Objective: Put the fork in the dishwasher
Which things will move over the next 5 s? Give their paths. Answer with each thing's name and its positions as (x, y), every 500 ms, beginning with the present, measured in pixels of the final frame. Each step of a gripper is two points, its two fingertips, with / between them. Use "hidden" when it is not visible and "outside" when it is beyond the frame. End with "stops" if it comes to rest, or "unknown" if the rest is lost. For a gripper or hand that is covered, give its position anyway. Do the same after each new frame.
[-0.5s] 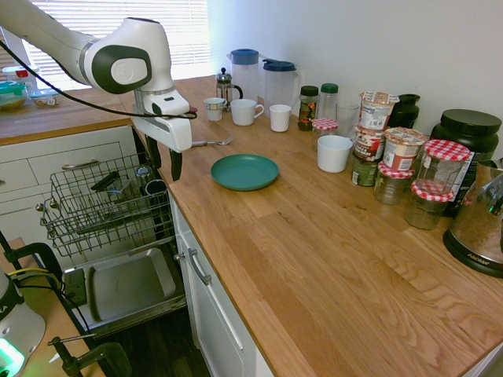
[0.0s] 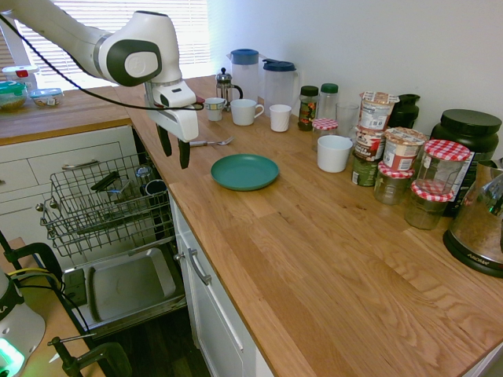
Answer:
silver fork: (205, 143) (205, 143) (205, 143) (205, 143) (205, 143) (205, 143) (205, 142) (204, 142) (203, 141) (180, 138) (154, 134)
gripper: (186, 164)/(172, 153) (193, 143)/(185, 132) (199, 137)/(196, 127) (204, 142)/(205, 131) (209, 146)/(209, 137) (207, 146)/(207, 138) (207, 147)/(206, 140) (207, 145)/(207, 141) (206, 142)/(206, 142) (179, 127)/(179, 126) (145, 128)/(145, 128)

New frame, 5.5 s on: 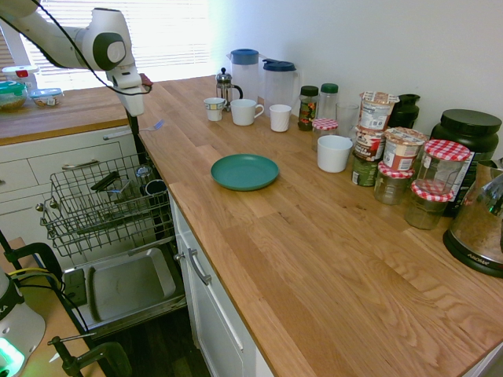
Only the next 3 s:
silver fork: (133, 131) (94, 161) (94, 192) (104, 207) (108, 214) (111, 226) (111, 226)
gripper: (132, 132)/(132, 131) (94, 158)/(93, 157) (95, 190)/(95, 190) (106, 206)/(106, 205) (109, 209)/(109, 208) (112, 213)/(110, 209) (106, 202)/(103, 193)

